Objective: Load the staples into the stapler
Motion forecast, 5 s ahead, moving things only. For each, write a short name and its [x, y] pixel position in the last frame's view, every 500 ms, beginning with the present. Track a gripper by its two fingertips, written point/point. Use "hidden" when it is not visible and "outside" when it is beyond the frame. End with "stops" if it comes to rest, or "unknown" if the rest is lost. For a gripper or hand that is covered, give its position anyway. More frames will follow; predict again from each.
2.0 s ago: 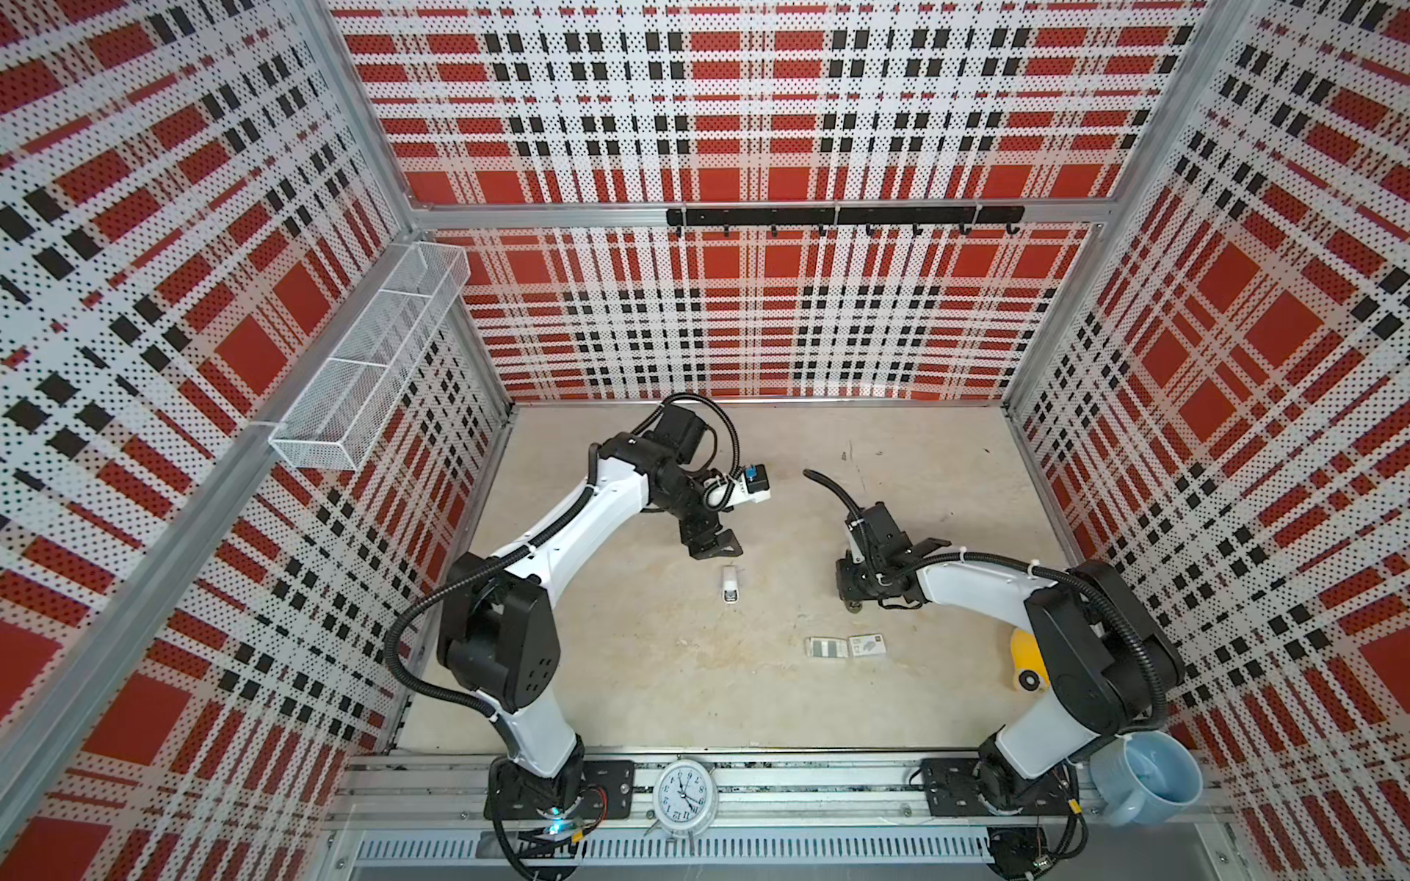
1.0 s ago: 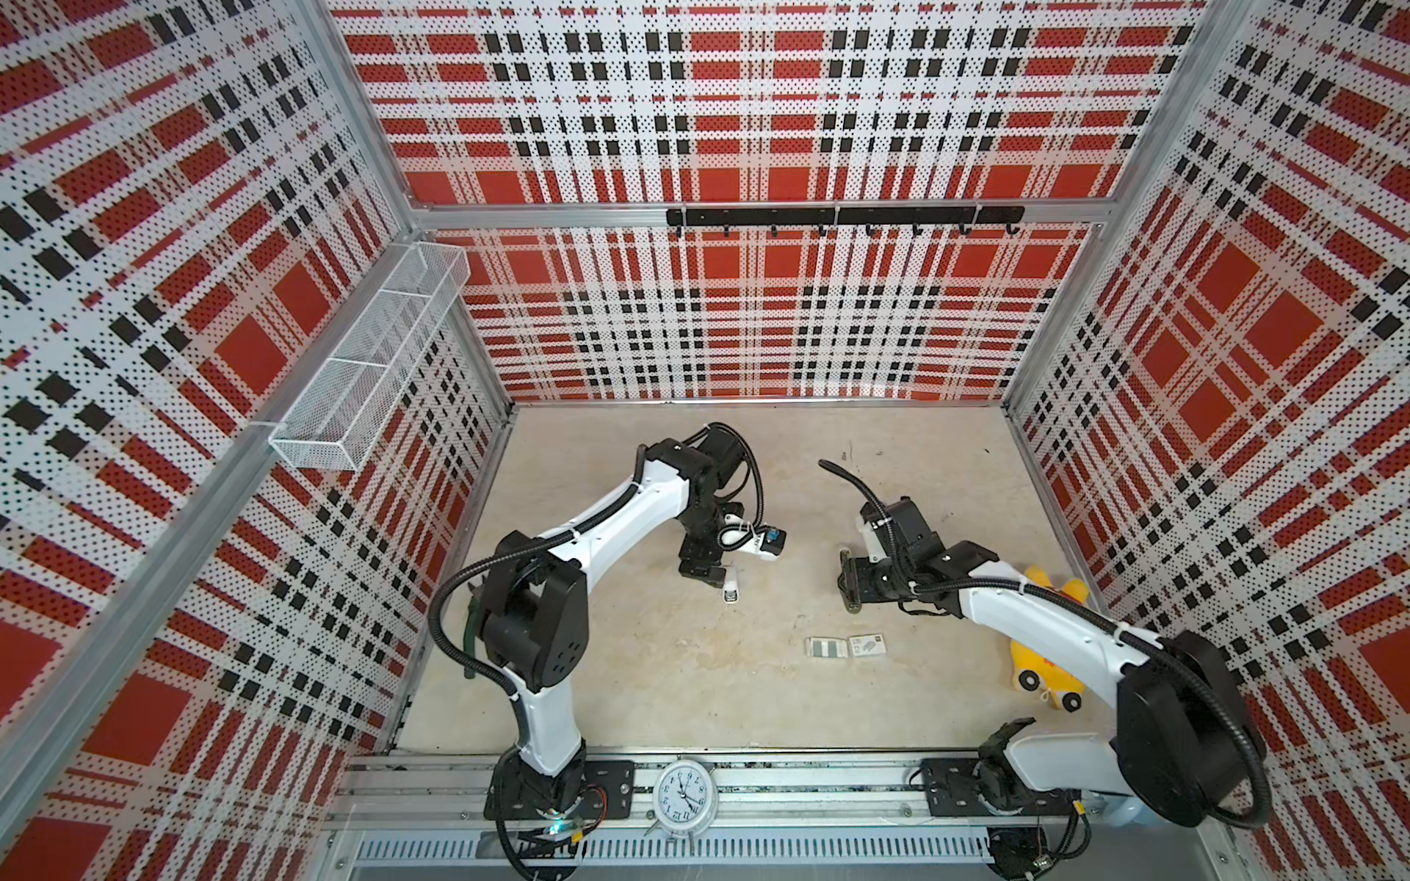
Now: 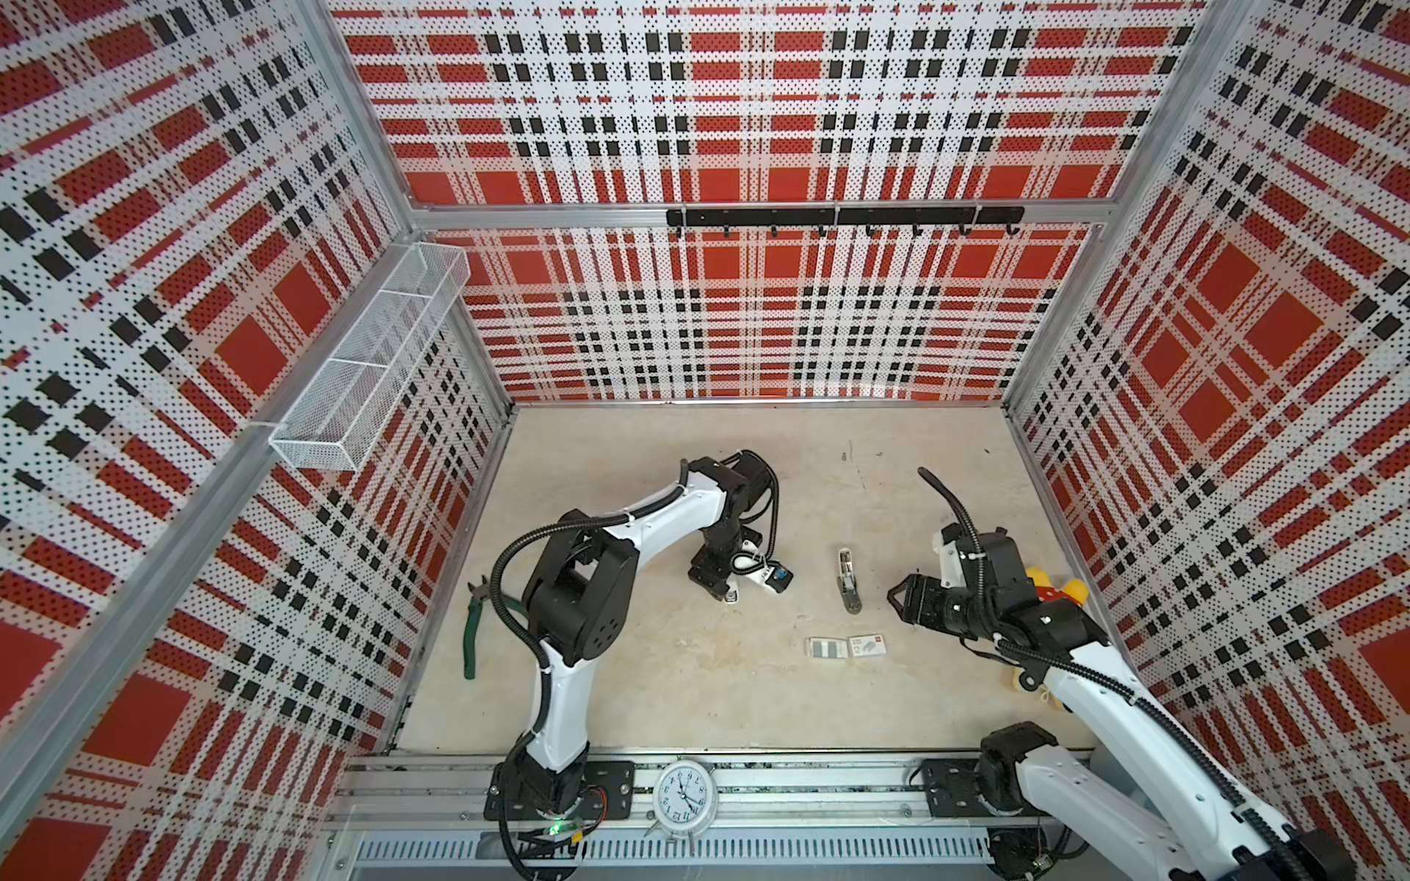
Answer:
small white stapler: [729, 586] [729, 586] [732, 586] [734, 586] [734, 585] [744, 582] [776, 574] [793, 578] stops
left gripper: [736, 586]/[720, 597] [734, 584]/[720, 592] [734, 584]/[720, 595] [736, 584]/[726, 593] [739, 583]/[730, 594] [749, 580]/[738, 591] [780, 572]/[771, 581] [795, 576]/[788, 586] [803, 580]/[797, 591] [807, 579]/[800, 589] [812, 569]/[803, 575]
right gripper: [895, 608]/[888, 592] [895, 608]/[888, 592] [892, 606]/[886, 592] [890, 605]/[883, 592] [887, 603]/[881, 592] [878, 602]/[871, 591] [840, 596]/[834, 585] [820, 588]/[816, 577] stops

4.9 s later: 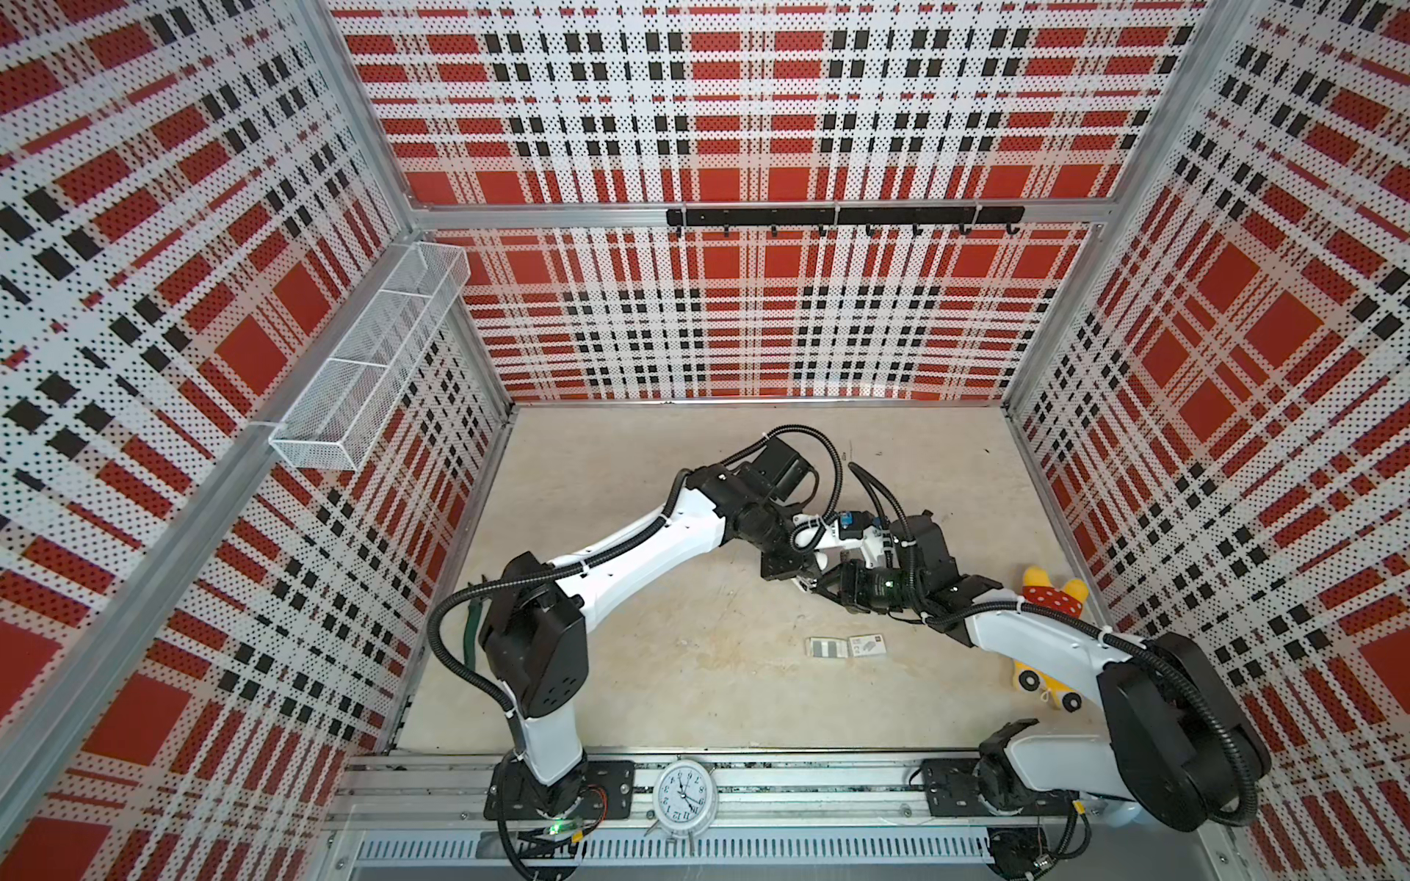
left gripper: [811, 570]/[802, 577] [817, 562]/[808, 568] [830, 551]/[821, 558] [844, 553]/[835, 559] [845, 553]/[836, 559] [846, 553]/[837, 559] [846, 549]/[832, 563] [800, 505]/[788, 516] [753, 459]/[745, 466] [741, 450]/[735, 457] [739, 453]/[732, 459]
right gripper: [811, 590]/[808, 581] [811, 586]/[811, 575] [823, 593]/[820, 582] [817, 579]/[815, 568] [816, 579]/[815, 569] [815, 579]/[815, 570] [817, 579]/[817, 570] [814, 579]/[814, 570] [806, 581]/[806, 572] [787, 593]/[787, 583] [782, 603]/[783, 592]

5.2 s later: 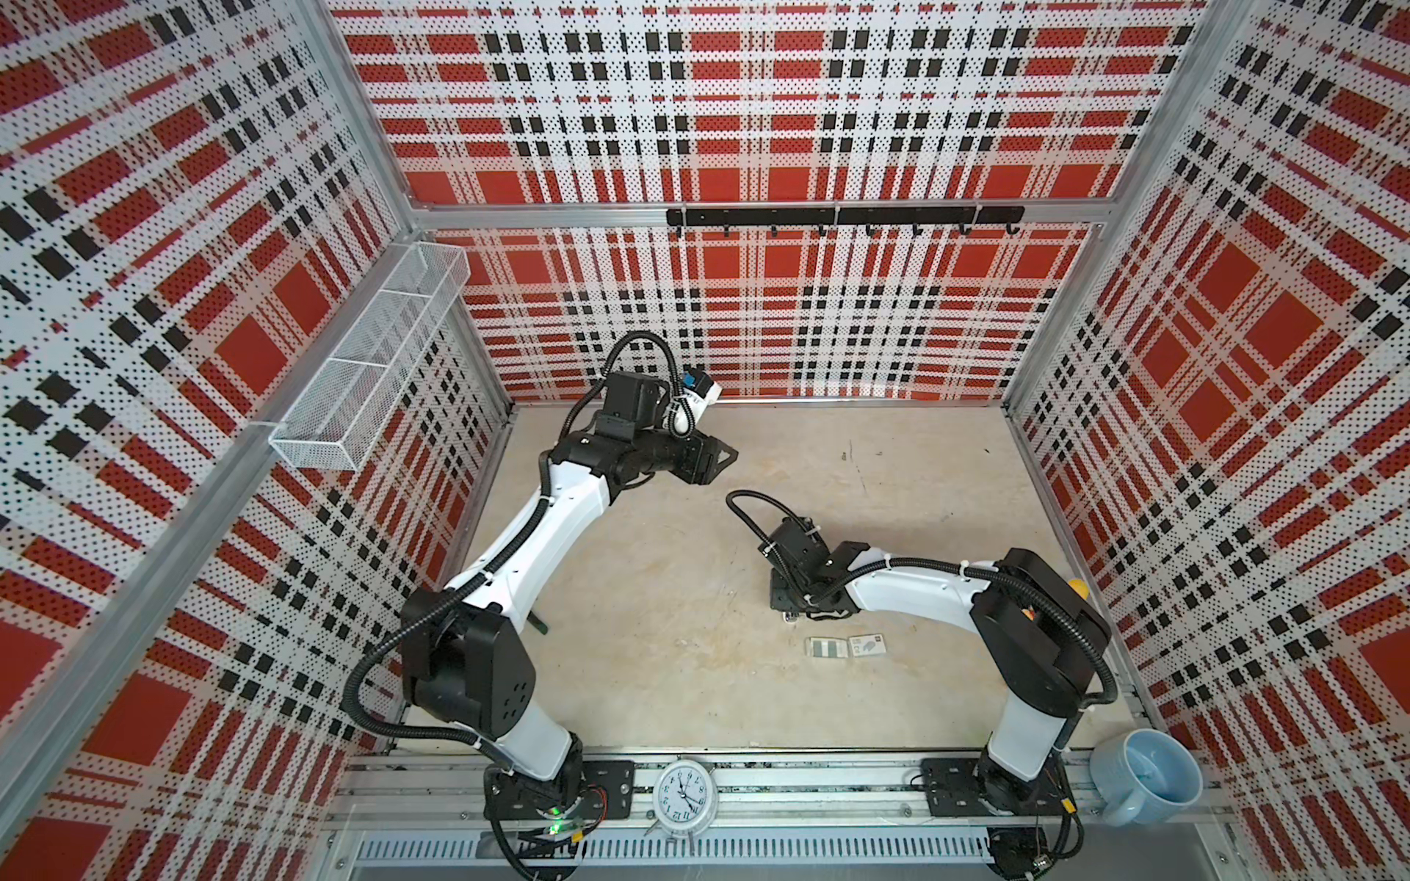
left gripper: [738, 454]/[732, 460] [738, 458]/[732, 465] [738, 463]/[732, 469] [740, 469]/[734, 476] [741, 473]/[734, 479] stops
right gripper: [782, 606]/[784, 595] [781, 606]/[789, 598] [780, 606]/[793, 601] [826, 634]/[826, 628] [825, 642]/[825, 634] [823, 649]/[823, 641] stops

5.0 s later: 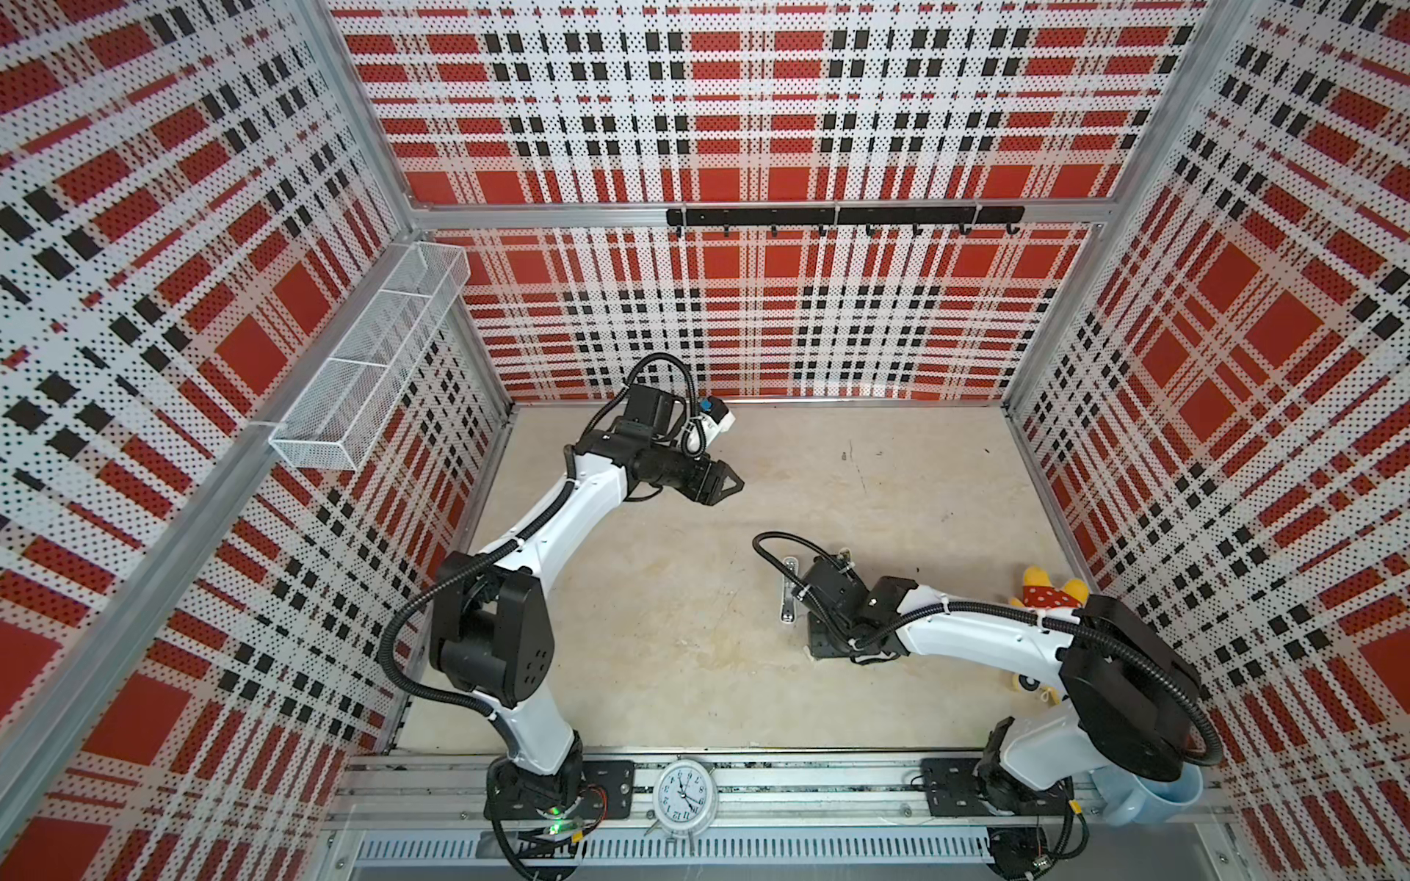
right gripper: [817, 654]/[817, 648] [815, 645]/[815, 638] [817, 631]/[817, 624] [831, 614]/[831, 608] [846, 608]/[846, 601] stops

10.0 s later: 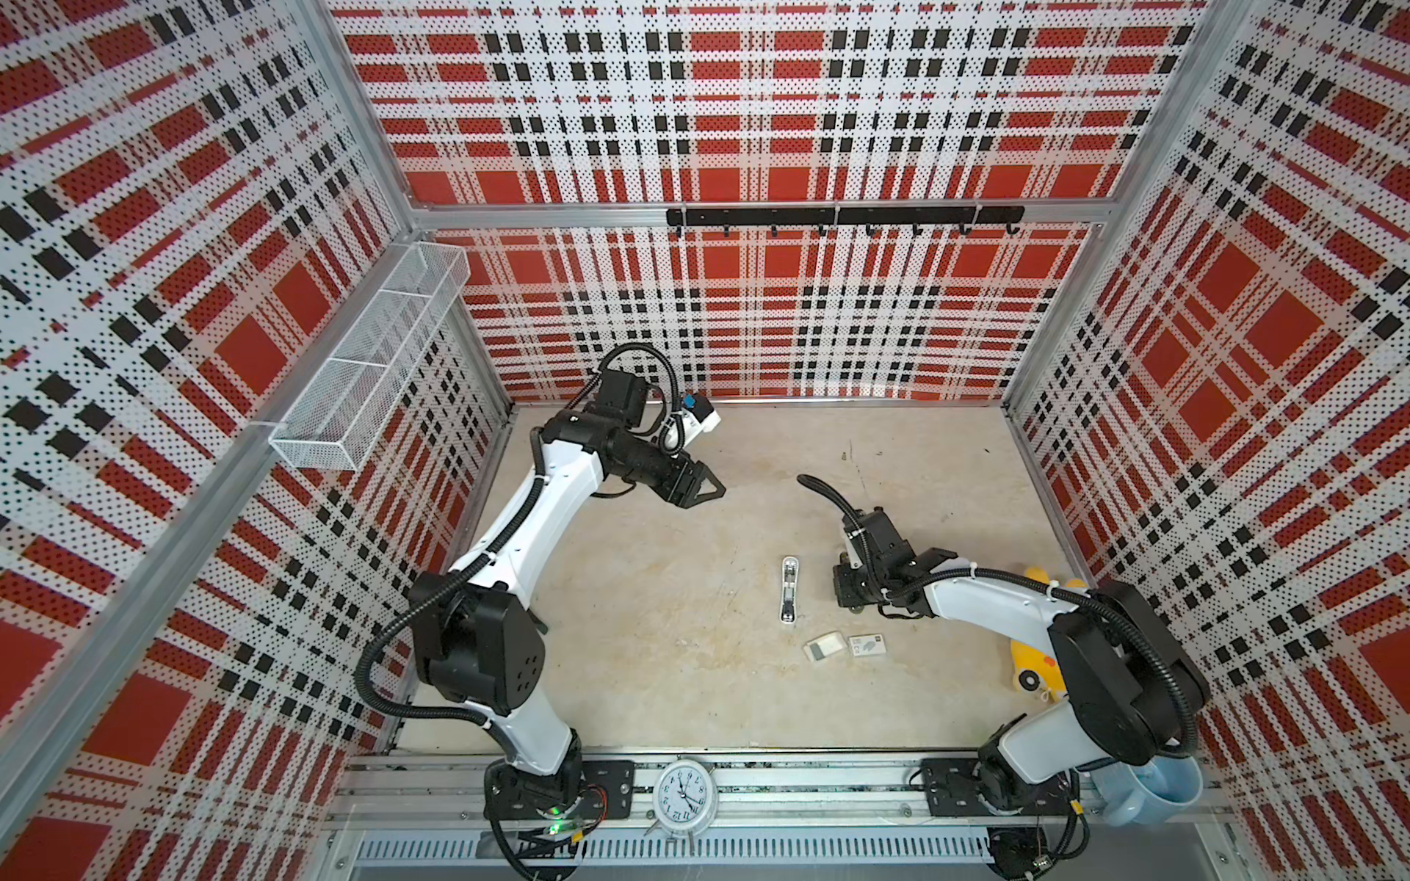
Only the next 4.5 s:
right gripper: [846, 606]/[844, 599] [846, 607]/[844, 600] [848, 609]/[845, 602] [852, 611]/[849, 604] [850, 622]/[847, 615] [829, 662]/[825, 653] [823, 665]/[819, 656] stops

